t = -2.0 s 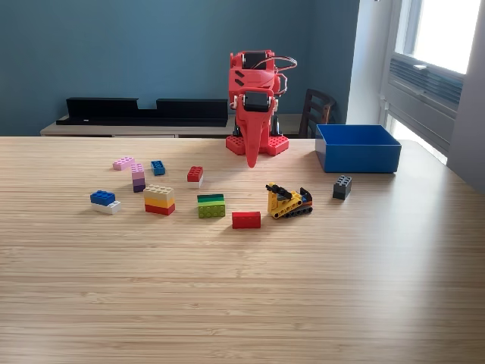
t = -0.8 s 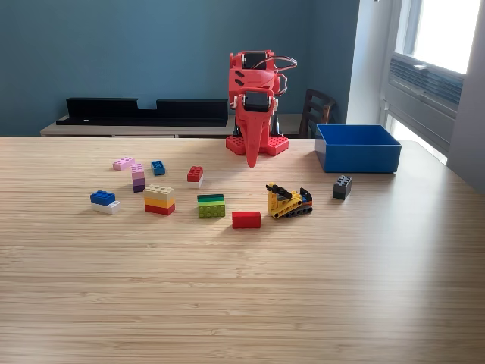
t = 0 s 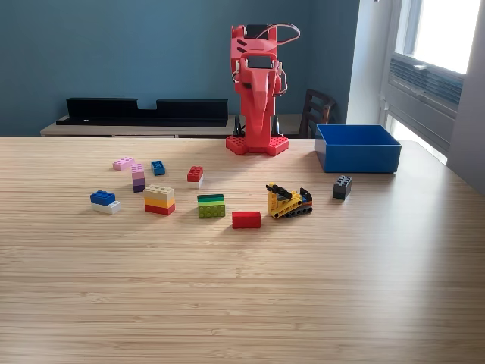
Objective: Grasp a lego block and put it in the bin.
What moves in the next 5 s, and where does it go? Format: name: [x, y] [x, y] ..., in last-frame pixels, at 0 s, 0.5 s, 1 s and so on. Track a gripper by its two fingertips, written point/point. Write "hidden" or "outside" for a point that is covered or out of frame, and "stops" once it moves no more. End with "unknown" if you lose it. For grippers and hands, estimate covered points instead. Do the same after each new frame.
yellow and black lego vehicle: [289, 202] [289, 202] [289, 202] [289, 202] [289, 203] [291, 189] [293, 176] [314, 153] [341, 128] [368, 103] [342, 134]
gripper: [259, 137]/[259, 123] [264, 136]/[267, 133] [286, 160]/[296, 165] [292, 195]/[302, 208] [296, 206]/[303, 214] [297, 206]/[302, 214] [300, 182]/[302, 185] [349, 114]/[354, 114] [367, 101]/[374, 101] [361, 102]/[367, 102] [364, 107]/[390, 107]

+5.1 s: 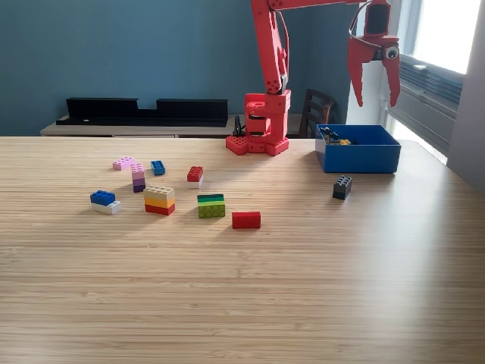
gripper: [364, 108]/[386, 109] [352, 110]/[352, 110] [301, 124]/[301, 124] [294, 125]/[294, 125] [276, 136]/[276, 136] [231, 161]/[231, 161] [244, 165]/[243, 165] [247, 192]/[245, 198] [246, 203]/[244, 211] [246, 218]/[244, 228] [245, 226]/[245, 228]

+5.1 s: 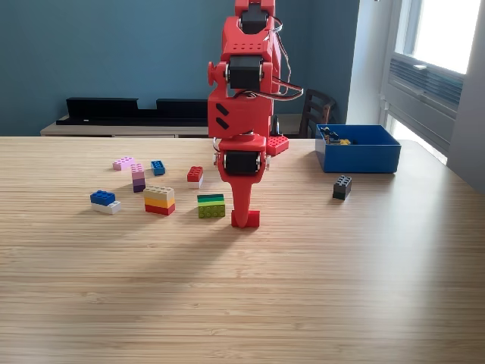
red lego brick: [245, 218] [254, 202] [298, 159] [351, 125] [368, 113] hidden hidden hidden hidden hidden hidden
gripper: [246, 226]/[245, 228] [246, 221]/[246, 223] [297, 156]/[298, 157] [354, 130]/[357, 130] [367, 118]/[371, 118] [365, 120]/[392, 121] [338, 134]/[338, 134] [280, 155]/[280, 155] [274, 157]/[274, 157] [237, 157]/[237, 157] [175, 150]/[173, 150]

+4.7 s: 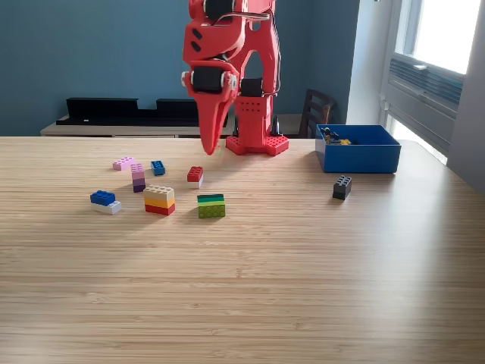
gripper: [210, 155]/[210, 155] [158, 146]/[156, 146] [135, 137]/[134, 136] [128, 131]/[127, 131] [145, 145]/[124, 142] [149, 151]/[128, 148] [143, 161]/[122, 160] [136, 160]/[115, 159] [131, 163]/[110, 161] [131, 163]/[113, 161] [131, 162]/[109, 160]

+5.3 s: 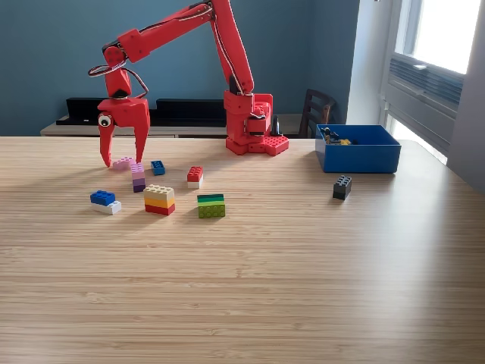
pink lego brick: [124, 163] [123, 163] [136, 163] [158, 148] [257, 127] [361, 114] [384, 103] hidden hidden hidden hidden
blue lego brick: [158, 168] [158, 168] [158, 168] [178, 171] stops
gripper: [136, 168]/[115, 169] [133, 170]/[127, 170] [151, 171]/[144, 172] [164, 152]/[157, 154] [247, 131]/[243, 133] [372, 115]/[377, 116] [380, 108]/[386, 109] [380, 109]/[408, 113] [348, 123]/[349, 124] [322, 131]/[323, 131] [299, 133]/[300, 134]

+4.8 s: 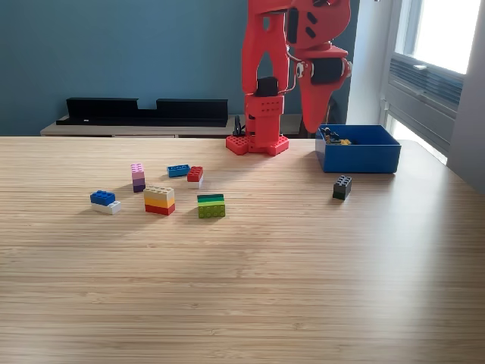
red and white lego stack: [196, 177] [196, 177] [196, 177] [196, 177] [196, 177] [196, 177] [197, 177] [201, 175] [203, 168] [224, 130] [310, 118]
gripper: [311, 132]/[312, 133] [291, 136]/[292, 139] [261, 154]/[262, 159] [224, 137]/[210, 140] [211, 153]/[184, 156] [206, 166]/[177, 168] [206, 179]/[178, 181] [207, 186]/[199, 186] [206, 184]/[200, 184] [223, 138]/[219, 138] [313, 128]/[317, 129]

